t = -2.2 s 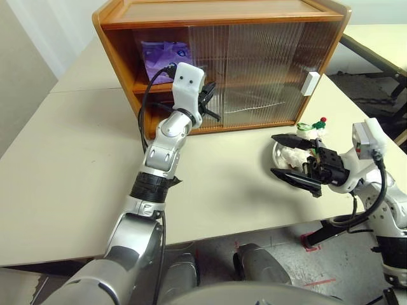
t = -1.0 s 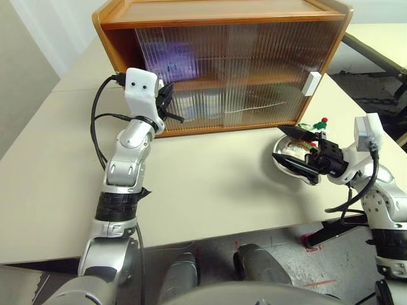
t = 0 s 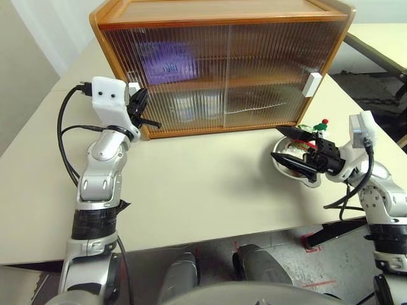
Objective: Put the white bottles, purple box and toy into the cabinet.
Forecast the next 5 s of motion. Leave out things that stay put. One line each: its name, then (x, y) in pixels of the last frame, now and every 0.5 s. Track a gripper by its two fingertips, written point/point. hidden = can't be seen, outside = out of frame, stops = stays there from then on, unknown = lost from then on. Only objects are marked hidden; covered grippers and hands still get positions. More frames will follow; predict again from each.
ribbed glass sliding door with white handle: (176, 78) (191, 76) (190, 76) (184, 76) (186, 76) (185, 76) (182, 77) stops
cracked ribbed glass sliding door with white handle: (273, 73) (291, 75) (292, 75) (287, 74) (286, 74) (281, 74) (264, 74) (247, 75) (232, 75) (213, 76) (196, 76)
white plush toy in red and green sweater: (305, 146) (318, 156) (320, 159) (317, 157) stops
steel bowl with two tabs: (296, 158) (310, 166) (311, 166) (308, 165) stops
left gripper: (143, 88)/(148, 88) (163, 106)/(178, 117) (172, 119)/(191, 142) (179, 126)/(193, 155) (187, 132)/(199, 164) (187, 135)/(198, 167) (186, 135)/(198, 167) stops
right gripper: (275, 128)/(270, 153) (295, 120)/(287, 139) (330, 104)/(319, 114) (348, 92)/(343, 94) (343, 89)/(339, 91) (331, 86)/(328, 90) (314, 85)/(312, 89) (296, 84)/(294, 88) (280, 83)/(278, 87) (263, 80)/(260, 83) (247, 76)/(245, 79)

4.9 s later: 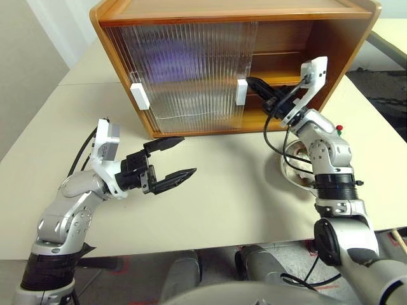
white plush toy in red and green sweater: (316, 159) (318, 159) (319, 160) (320, 161) (320, 160) (318, 161) (313, 162) (311, 136) (307, 104) (303, 72) (294, 59)
right gripper: (249, 77)/(246, 79) (278, 89)/(273, 93) (317, 105)/(307, 111) (344, 123)/(332, 128) (344, 134)/(331, 137) (336, 142)/(323, 145) (321, 147)/(315, 149) (322, 122)/(317, 124) (322, 90)/(317, 92) (322, 59)/(317, 61) (309, 47)/(304, 48)

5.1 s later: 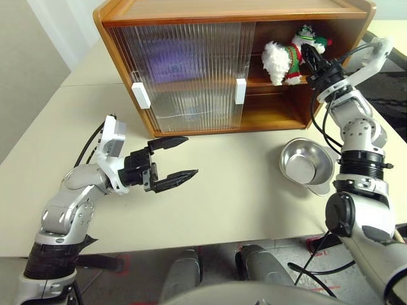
white plush toy in red and green sweater: (293, 56) (280, 46) (272, 53) (279, 56) (284, 56) (289, 57) (287, 56) (286, 56) (286, 56) (284, 57) (282, 58)
right gripper: (306, 44)/(301, 46) (292, 32)/(287, 34) (283, 32)/(278, 33) (293, 48)/(285, 51) (307, 80)/(287, 92) (324, 113)/(308, 126) (335, 126)/(326, 131) (343, 137)/(340, 136) (338, 141)/(336, 139) (330, 144)/(328, 142) (325, 142)/(323, 140)

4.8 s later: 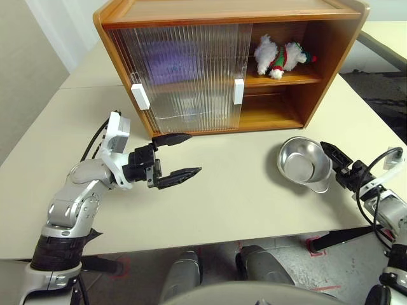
steel bowl with two tabs: (305, 161) (303, 161) (303, 160) (292, 150) (284, 140) (281, 126) (280, 118) (279, 111) (264, 110) (252, 105) (258, 107)
right gripper: (322, 143)/(321, 142) (329, 140)/(327, 139) (328, 139)/(326, 138) (316, 125)/(315, 124) (313, 117)/(311, 116) (312, 108)/(310, 108) (312, 104)/(310, 104) (312, 100)/(309, 100) (296, 100)/(293, 100) (281, 94)/(279, 94) (287, 97)/(284, 98)

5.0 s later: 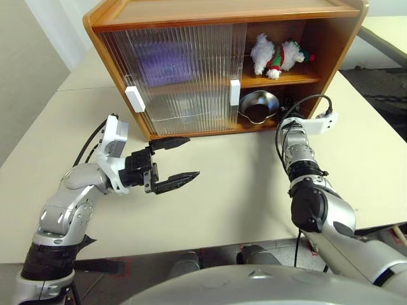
ribbed glass sliding door with white handle: (174, 79) (173, 79) (176, 80) (177, 80) (180, 78) (183, 78) (183, 78) (182, 78) (181, 78) (179, 78) (170, 79)
cracked ribbed glass sliding door with white handle: (191, 78) (189, 79) (191, 80) (194, 79) (197, 78) (220, 77) (241, 75) (261, 74) (276, 73) (282, 74) (274, 73)
white plush toy in red and green sweater: (279, 57) (276, 57) (276, 58) (282, 58) (287, 57) (287, 57) (287, 57) (285, 57) (283, 57) (283, 58) (276, 57)
steel bowl with two tabs: (258, 107) (257, 107) (258, 108) (262, 108) (266, 107) (267, 107) (267, 107) (266, 106) (265, 105) (266, 105) (260, 104)
left gripper: (190, 139)/(200, 172) (191, 134)/(200, 167) (179, 138)/(189, 169) (172, 139)/(184, 169) (173, 137)/(185, 166) (175, 133)/(187, 164) (178, 134)/(189, 164) (181, 135)/(191, 166) (182, 136)/(191, 167) (167, 137)/(178, 167) (93, 134)/(117, 147)
right gripper: (287, 97)/(284, 98) (299, 100)/(294, 102) (263, 102)/(260, 103) (228, 101)/(225, 102) (223, 94)/(221, 95) (248, 93)/(245, 94) (269, 91)/(266, 92) (290, 88)/(288, 89) (305, 86)/(302, 88) (314, 97)/(304, 101) (351, 114)/(334, 117)

